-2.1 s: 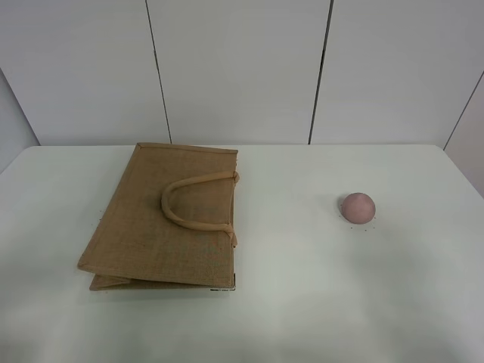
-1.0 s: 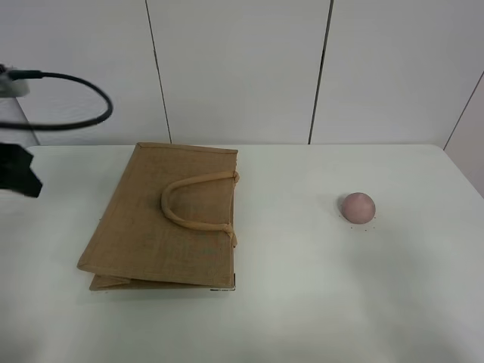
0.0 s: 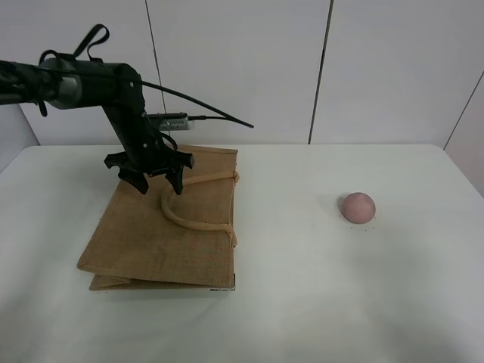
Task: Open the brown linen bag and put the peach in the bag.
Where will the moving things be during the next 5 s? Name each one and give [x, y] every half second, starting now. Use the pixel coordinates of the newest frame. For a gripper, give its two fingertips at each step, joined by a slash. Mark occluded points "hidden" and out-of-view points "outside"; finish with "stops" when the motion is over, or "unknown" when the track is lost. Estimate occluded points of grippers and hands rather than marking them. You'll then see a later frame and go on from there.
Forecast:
brown linen bag: [168, 218] [169, 219] [169, 219] [168, 215] [171, 192] [178, 194] stops
left gripper: [144, 194]/[179, 194] [152, 208]/[184, 209] [164, 210]/[175, 210] [158, 159]/[166, 161] [135, 57]/[145, 58] [132, 62]/[142, 63] stops
right gripper: outside outside outside outside outside outside [374, 194]/[427, 190] [352, 202]/[398, 200] [340, 206]/[383, 202] [335, 209]/[375, 203] [341, 209]/[371, 203]

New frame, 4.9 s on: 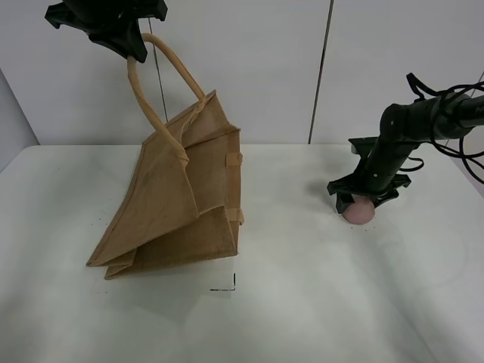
pink peach: [358, 208] [352, 185] [266, 152] [212, 164] [197, 174] [190, 177] [187, 186] [185, 190] stops
right gripper: [339, 213]/[374, 207] [346, 185]/[355, 179] [261, 151]/[271, 143] [203, 164]/[212, 157] [188, 180]/[195, 169] [201, 184]/[214, 166] [243, 179]/[275, 164] [318, 166]/[360, 157] [351, 168]/[395, 163] [365, 156]/[414, 152] [419, 242]/[465, 237]

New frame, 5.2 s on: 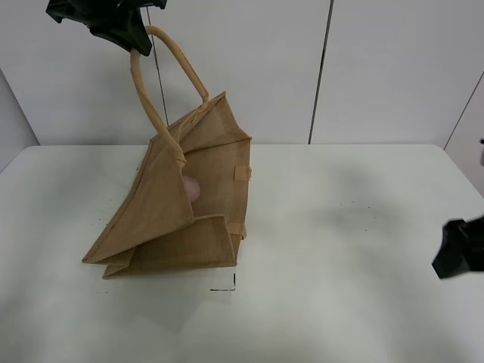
brown linen bag: [180, 197] [180, 197] [180, 197] [182, 205] [183, 214] stops
left gripper: [136, 54]/[147, 56] [136, 54]/[147, 56] [136, 54]/[147, 56] [158, 102]/[167, 104] [176, 156]/[195, 156] [147, 167]/[177, 168] [99, 160]/[136, 162] [51, 160]/[95, 160] [8, 212]/[38, 211] outside outside

